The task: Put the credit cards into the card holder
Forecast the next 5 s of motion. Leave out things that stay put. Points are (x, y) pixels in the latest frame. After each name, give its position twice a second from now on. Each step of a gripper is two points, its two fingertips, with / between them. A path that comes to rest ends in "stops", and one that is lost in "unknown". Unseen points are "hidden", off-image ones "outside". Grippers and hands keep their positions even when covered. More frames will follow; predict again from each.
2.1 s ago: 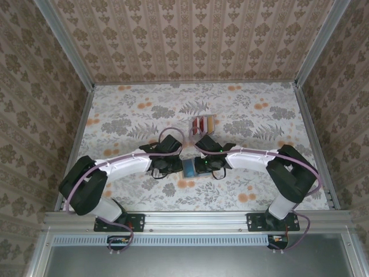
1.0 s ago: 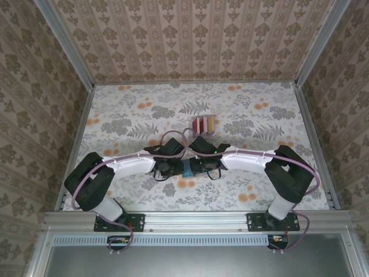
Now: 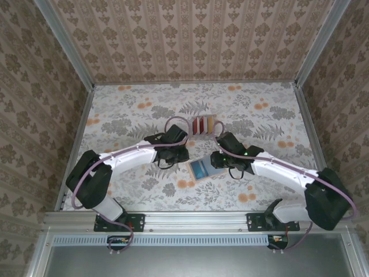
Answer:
tan card holder with blue sleeves: (206, 167) (205, 169) (205, 170) (204, 170) (202, 166) (201, 162) (198, 160) (193, 159) stops
robot's left gripper: (182, 158)/(185, 158) (190, 158)/(193, 157) (185, 170)/(188, 170) (183, 175)/(186, 174) (184, 176)/(187, 175) (192, 184)/(194, 184) (174, 161)/(178, 160) (153, 131)/(159, 128) (171, 112)/(177, 108) (182, 116)/(188, 113) (184, 124)/(190, 121)
robot's right gripper: (213, 160)/(217, 160) (226, 182)/(230, 182) (224, 179)/(228, 179) (215, 175)/(219, 174) (207, 167)/(211, 167) (195, 157)/(198, 156) (200, 148)/(204, 147) (206, 127)/(210, 127) (208, 115)/(213, 116) (202, 124)/(208, 125) (203, 121)/(210, 122)

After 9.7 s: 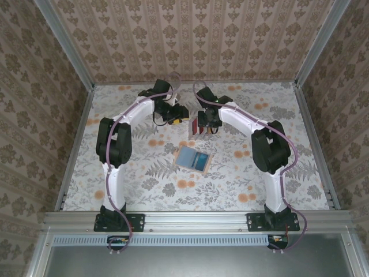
tan card holder with blue sleeves: (193, 159) (193, 159) (193, 159) (193, 159) (193, 159) (193, 159) (193, 159) (193, 159) (194, 160) (196, 166) (198, 170)
blue credit card: hidden hidden hidden (204, 126) (203, 126) (203, 126) (204, 126) (209, 123) (213, 132) (212, 146) (206, 159)
robot's left gripper: (181, 122)/(188, 119) (181, 122)/(188, 119) (181, 122)/(188, 119) (181, 122)/(188, 119) (181, 122)/(188, 119) (181, 122)/(188, 119) (181, 122)/(188, 119) (187, 132)/(193, 130) (182, 144)/(187, 142) (184, 153)/(189, 152) (178, 158)/(185, 157)
robot's right gripper: (203, 124)/(210, 124) (200, 124)/(207, 124) (196, 127)/(203, 127) (196, 126)/(203, 126) (198, 125)/(202, 125) (202, 122)/(203, 122) (205, 119)/(206, 119) (211, 123)/(212, 123) (216, 133)/(217, 133) (214, 143)/(215, 143) (207, 164)/(207, 164)

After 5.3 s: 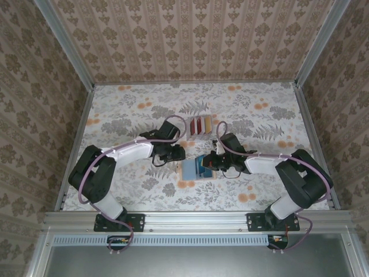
blue credit card: (202, 164) (202, 165) (203, 167) (200, 168) (195, 169) (198, 170) (196, 170) (195, 171) stops
robot's left gripper: (176, 158)/(182, 157) (181, 167)/(183, 166) (182, 167)/(183, 166) (182, 167)/(183, 166) (182, 167)/(183, 166) (182, 166)/(183, 166) (182, 166)/(183, 166) (182, 167)/(183, 166) (182, 166)/(183, 166) (173, 165)/(179, 164) (168, 171)/(178, 169)
robot's right gripper: (201, 164)/(202, 165) (201, 165)/(201, 165) (203, 168)/(203, 168) (199, 169)/(199, 169) (195, 169)/(197, 169) (203, 169)/(209, 169) (205, 172)/(206, 172) (197, 170)/(198, 170) (194, 171)/(195, 171) (198, 171)/(200, 171) (198, 171)/(200, 171)

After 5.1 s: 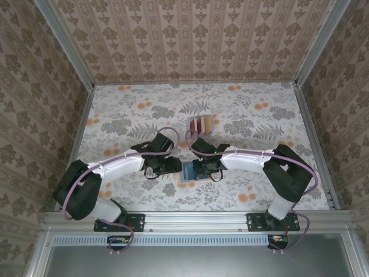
tan card holder with blue sleeves: (195, 171) (196, 171) (196, 169) (196, 167) (196, 166) stops
blue credit card: (193, 171) (194, 171) (194, 169) (194, 167) (194, 166) stops
robot's left gripper: (169, 171)/(179, 169) (176, 172)/(177, 172) (177, 165)/(177, 165) (178, 162)/(178, 162) (179, 161)/(179, 161) (183, 161)/(183, 160) (183, 160)/(184, 160) (181, 161)/(181, 161) stops
robot's right gripper: (198, 171)/(200, 171) (199, 172)/(201, 171) (199, 171)/(201, 170) (191, 170)/(198, 170) (193, 169)/(196, 169) (194, 170)/(196, 170) (196, 163)/(200, 164) (194, 166)/(199, 167) (191, 165)/(197, 166) (189, 166)/(195, 166) (192, 166)/(197, 166)

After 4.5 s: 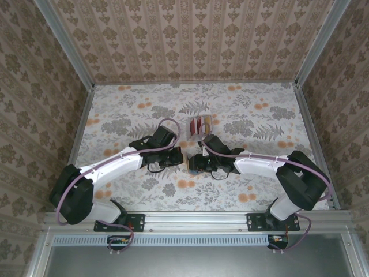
robot's left gripper: (181, 161)/(181, 161) (181, 161)/(181, 161) (176, 165)/(177, 164) (165, 167)/(172, 164) (163, 138)/(171, 136) (178, 115)/(186, 113) (176, 120)/(183, 117) (175, 120)/(182, 118) (170, 117)/(177, 114) stops
robot's right gripper: (189, 166)/(195, 166) (193, 165)/(197, 166) (198, 167)/(201, 168) (206, 164)/(211, 164) (209, 150)/(215, 151) (203, 124)/(210, 126) (201, 122)/(208, 123) (197, 121)/(205, 122) (197, 124)/(205, 124) (197, 124)/(205, 124) (192, 127)/(200, 127)

